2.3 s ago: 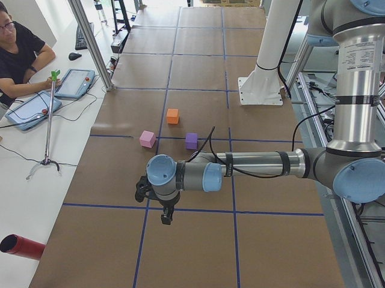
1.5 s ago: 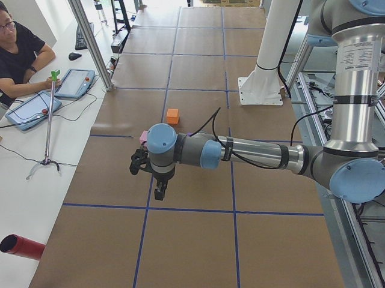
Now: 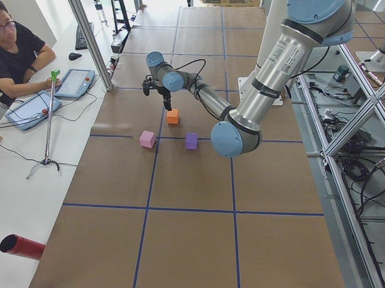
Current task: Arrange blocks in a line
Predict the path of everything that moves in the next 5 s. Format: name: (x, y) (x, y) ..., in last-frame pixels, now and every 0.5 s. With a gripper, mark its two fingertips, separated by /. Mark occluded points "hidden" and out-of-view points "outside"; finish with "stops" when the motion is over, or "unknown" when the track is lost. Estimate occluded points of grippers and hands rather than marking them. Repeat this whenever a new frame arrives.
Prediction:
orange block: (173, 116) (173, 116) (173, 116) (173, 116) (173, 116) (171, 114) (167, 108) (165, 114) (165, 128) (165, 139) (167, 139)
robot's left gripper: (170, 111)/(169, 98) (172, 116)/(171, 105) (172, 119)/(171, 108) (171, 121)/(171, 110) (172, 121)/(171, 111) (169, 118)/(169, 111) (165, 107)/(166, 99) (164, 130)/(166, 122) (160, 145)/(161, 137) (163, 143)/(165, 136) (166, 144)/(167, 136)

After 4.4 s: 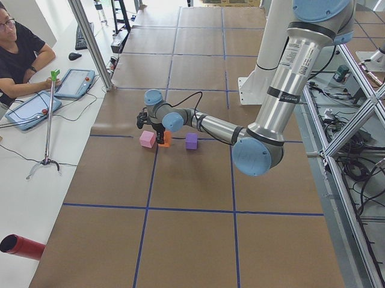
robot's left gripper: (162, 144)/(164, 136) (166, 144)/(167, 136) (167, 144)/(168, 136) (166, 145)/(168, 132) (160, 137)/(162, 123) (144, 140)/(150, 126) (145, 204)/(155, 184) (161, 237)/(170, 214) (158, 224)/(163, 201) (158, 217)/(163, 194) (159, 217)/(163, 194)

